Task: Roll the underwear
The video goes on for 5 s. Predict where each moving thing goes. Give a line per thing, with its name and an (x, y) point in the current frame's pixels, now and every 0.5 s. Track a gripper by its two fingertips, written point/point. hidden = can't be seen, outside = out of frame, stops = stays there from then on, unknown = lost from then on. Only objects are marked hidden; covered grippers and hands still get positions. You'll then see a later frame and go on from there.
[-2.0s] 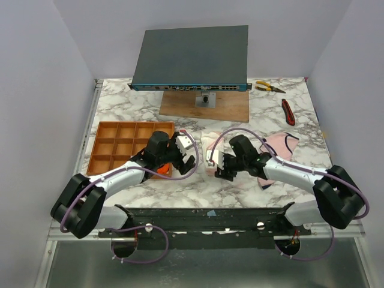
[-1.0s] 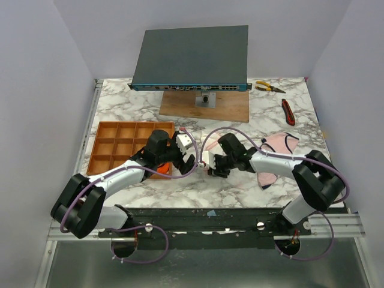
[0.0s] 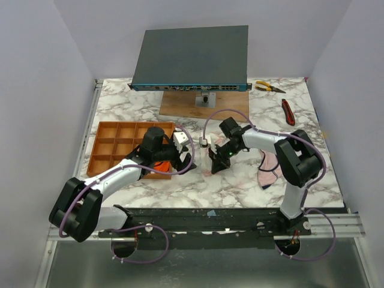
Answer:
white underwear with pink trim: (212, 154) (213, 155) (214, 156) (216, 156) (217, 157) (217, 157) (219, 158) (223, 159) (224, 158) stops
robot's left gripper: (188, 150)/(197, 166) (199, 158)/(204, 176) (210, 168)/(211, 187) (212, 170)/(214, 186) (214, 174)/(215, 183) (216, 176)/(216, 181) (218, 180)/(218, 181) (216, 181)/(216, 181) (218, 179)/(218, 179) (217, 175)/(218, 176) (219, 176)/(219, 176)
robot's right gripper: (213, 172)/(213, 172) (214, 175)/(214, 175) (216, 177)/(216, 177) (218, 177)/(218, 177) (218, 177)/(218, 177) (218, 177)/(218, 177) (219, 177)/(220, 177) (223, 166)/(225, 163) (237, 169)/(239, 163) (236, 173)/(237, 164) (227, 176)/(227, 166)

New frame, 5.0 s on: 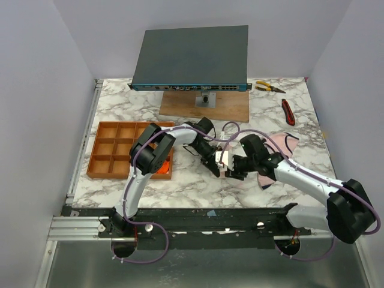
white underwear with pink trim: (225, 157) (224, 157) (223, 157) (222, 157) (222, 158) (221, 158) (221, 159) (222, 161) (224, 163) hidden (229, 164)
robot's left gripper: (219, 176)/(219, 176) (219, 176)/(219, 176) (219, 176)/(219, 176) (218, 176)/(218, 176) (212, 173)/(215, 173) (200, 160)/(205, 163) (196, 157)/(202, 167) (214, 166)/(215, 180) (220, 178)/(219, 186) (222, 179)/(221, 186) (223, 182)/(223, 184)
robot's right gripper: (227, 176)/(227, 166) (226, 182)/(226, 172) (225, 181)/(225, 171) (222, 175)/(222, 174) (221, 177)/(221, 176) (222, 178)/(222, 177) (222, 179)/(222, 178) (225, 185)/(225, 184) stops

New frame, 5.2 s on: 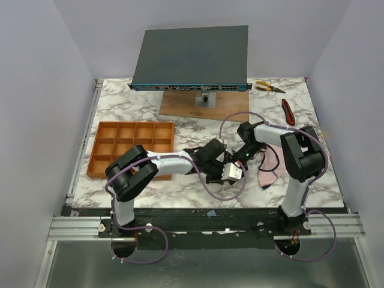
white underwear with pink trim: (229, 164) (230, 165) (230, 166) (231, 165) (232, 164) (232, 164) (231, 163) (229, 162) (225, 162) (220, 163) (220, 165)
robot's left gripper: (223, 182)/(223, 184) (221, 182)/(221, 184) (222, 185)/(222, 186) (222, 182)/(222, 183) (225, 179)/(225, 179) (225, 177)/(226, 177) (225, 177)/(226, 177) (223, 176)/(225, 175) (207, 159)/(213, 160) (199, 152)/(205, 161) (205, 159)/(209, 179)
robot's right gripper: (230, 183)/(230, 178) (239, 174)/(241, 167) (244, 169)/(248, 161) (252, 163)/(256, 155) (239, 174)/(240, 165) (234, 182)/(234, 173) (232, 181)/(232, 173) (230, 176)/(230, 174) (229, 176)/(229, 175) (227, 176)/(226, 175) (226, 180)/(226, 179)

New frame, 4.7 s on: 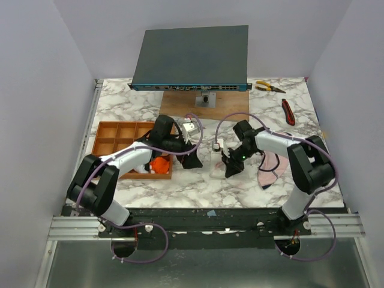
white underwear with pink trim: (218, 164) (221, 166) (223, 168) (225, 169) (226, 169) (226, 167) (224, 166) (221, 165) (217, 165) (212, 165) (208, 165)
robot's left gripper: (196, 152)/(203, 165) (213, 162)/(215, 182) (221, 173)/(220, 188) (220, 180)/(219, 188) (222, 182)/(222, 183) (220, 180)/(220, 181) (216, 179)/(217, 179) (214, 178)/(215, 178) (214, 177)/(214, 177) (213, 177)/(213, 177) (206, 172)/(209, 171)
robot's right gripper: (226, 176)/(226, 175) (227, 183)/(227, 183) (228, 185)/(228, 184) (228, 185)/(228, 184) (230, 184)/(231, 181) (237, 172)/(240, 165) (237, 168)/(241, 158) (226, 177)/(226, 165) (222, 181)/(222, 169) (219, 175)/(219, 174) (216, 175)/(216, 174)

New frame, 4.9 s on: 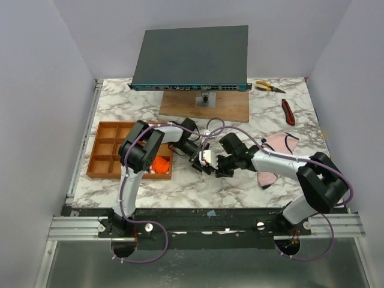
white underwear with pink trim: (208, 165) (205, 165) (202, 166) (201, 166) (200, 168) hidden hidden hidden hidden hidden hidden
robot's left gripper: (208, 174)/(211, 173) (198, 164)/(203, 166) (189, 157)/(196, 166) (186, 156)/(193, 169) (191, 164)/(197, 182) (198, 168)/(200, 186) (203, 169)/(204, 186) (206, 165)/(206, 186) (211, 167)/(210, 187) (214, 165)/(212, 182) (218, 172)/(216, 184)
robot's right gripper: (216, 175)/(216, 174) (215, 176)/(215, 175) (210, 177)/(210, 176) (209, 176)/(209, 176) (208, 177)/(208, 176) (208, 179)/(208, 179) (214, 182)/(214, 182) (222, 182)/(222, 182) stops

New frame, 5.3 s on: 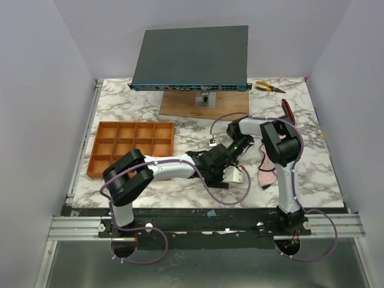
robot's left gripper: (217, 170)/(216, 184) (219, 174)/(217, 185) (221, 180)/(221, 182) (221, 179)/(221, 181) (222, 181)/(222, 183) (228, 178)/(228, 180) (220, 178)/(221, 179) stops
robot's right gripper: (223, 180)/(223, 179) (225, 181)/(225, 181) (228, 180)/(228, 180) (231, 175)/(232, 173) (236, 172)/(239, 169) (242, 165)/(245, 161) (255, 156)/(259, 154) (251, 163)/(254, 156) (238, 177)/(238, 167) (231, 184)/(230, 174) (227, 185)/(226, 175)

